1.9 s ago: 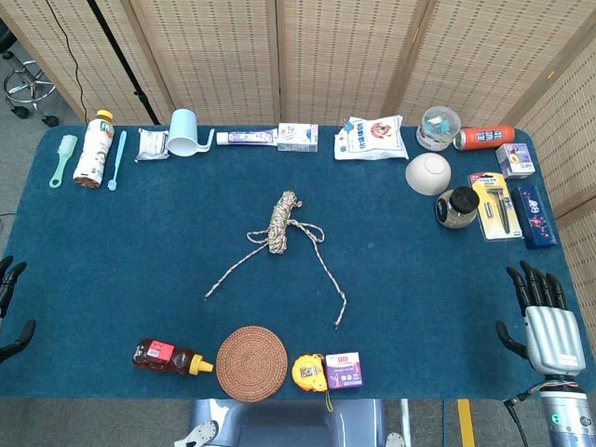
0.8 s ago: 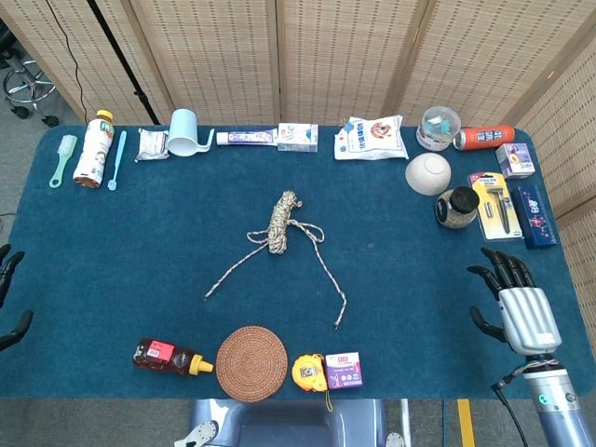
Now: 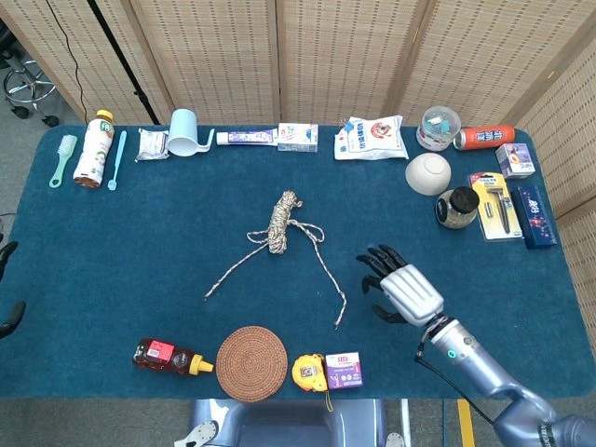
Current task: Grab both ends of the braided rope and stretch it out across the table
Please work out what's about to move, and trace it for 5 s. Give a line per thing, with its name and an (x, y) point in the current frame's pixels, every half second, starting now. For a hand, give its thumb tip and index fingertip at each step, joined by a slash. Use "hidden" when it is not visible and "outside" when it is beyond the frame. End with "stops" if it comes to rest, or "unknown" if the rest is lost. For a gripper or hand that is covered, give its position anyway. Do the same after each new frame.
left robot hand: (22, 303)/(16, 243) (21, 305)/(15, 245) (16, 310)/(10, 250) (14, 312)/(9, 252) (14, 312)/(9, 251) (13, 311)/(6, 250) (12, 309)/(5, 250) (10, 310)/(4, 250) (14, 309)/(8, 249) (54, 303)/(61, 249) (113, 291)/(136, 254)
right robot hand: (374, 306)/(365, 291) (356, 312)/(345, 298) (341, 314)/(331, 305) (341, 312)/(332, 305) (342, 312)/(334, 306) (341, 311)/(334, 306) (341, 312)/(335, 306) (341, 312)/(336, 307) (344, 312)/(339, 307) (350, 310)/(346, 304) (354, 308)/(351, 301)

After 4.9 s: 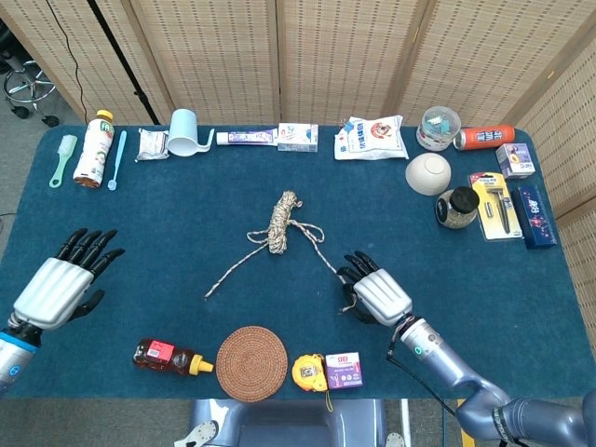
left robot hand: (101, 291)/(124, 250) (144, 291)/(168, 262) (182, 292)/(207, 271) (197, 293)/(223, 271) (206, 291)/(233, 268) (216, 289)/(242, 266) (225, 289)/(250, 269) (229, 287)/(246, 273) (229, 285)/(241, 276) stops
right robot hand: (353, 308)/(350, 302) (357, 307)/(354, 301) (360, 306)/(358, 300) (362, 306)/(361, 299) (364, 305)/(363, 299) (367, 304)/(366, 297) (370, 304)/(369, 297) (372, 304)/(370, 297) stops

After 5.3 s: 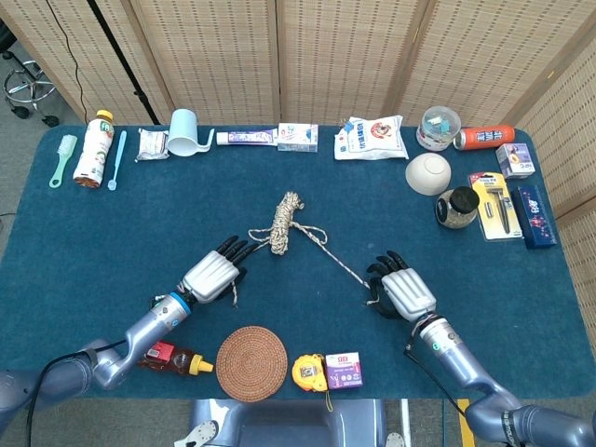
braided rope bundle: (285, 237) (285, 237) (284, 238) (277, 243) (271, 256) (267, 266) (264, 265) (267, 263) (255, 256) (236, 257) (224, 256)
left robot hand: (233, 284)/(237, 280) (231, 284)/(235, 281) (223, 283)/(226, 277) (204, 277)/(207, 271) (181, 268)/(183, 261) (162, 261)/(165, 254) (143, 253)/(145, 246) (117, 246)/(119, 238) (86, 243)/(86, 236) (57, 241)/(57, 234) (29, 240)/(29, 232)
right robot hand: (376, 304)/(375, 297) (376, 304)/(376, 297) (375, 303)/(375, 297) (378, 300)/(377, 294) (389, 292)/(388, 285) (403, 285)/(402, 278) (416, 280)/(415, 273) (431, 276)/(430, 270) (443, 274)/(443, 267) (455, 272)/(455, 265) (466, 270)/(466, 263)

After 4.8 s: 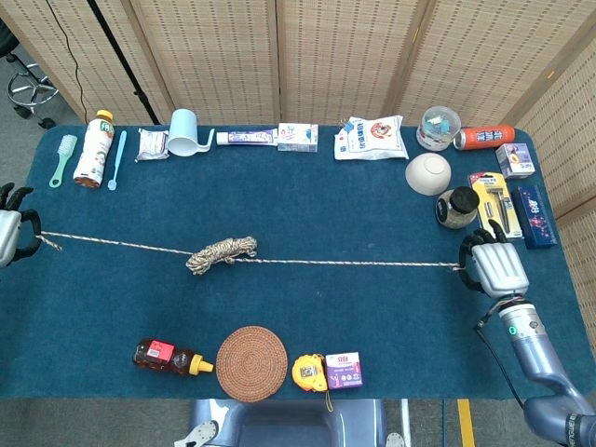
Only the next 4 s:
left robot hand: (38, 240)/(38, 233) (16, 238)/(16, 231) (12, 236)/(12, 229) (53, 222)/(53, 215) (127, 222)/(128, 214) (180, 232)/(185, 217) (188, 241)/(206, 185) (129, 243)/(135, 187) (53, 274)/(46, 216)
right robot hand: (462, 271)/(462, 264) (473, 268)/(473, 262) (478, 267)/(478, 261) (465, 268)/(465, 261) (427, 272)/(427, 265) (399, 272)/(397, 258) (407, 272)/(396, 222) (447, 265)/(440, 232) (487, 273)/(484, 244)

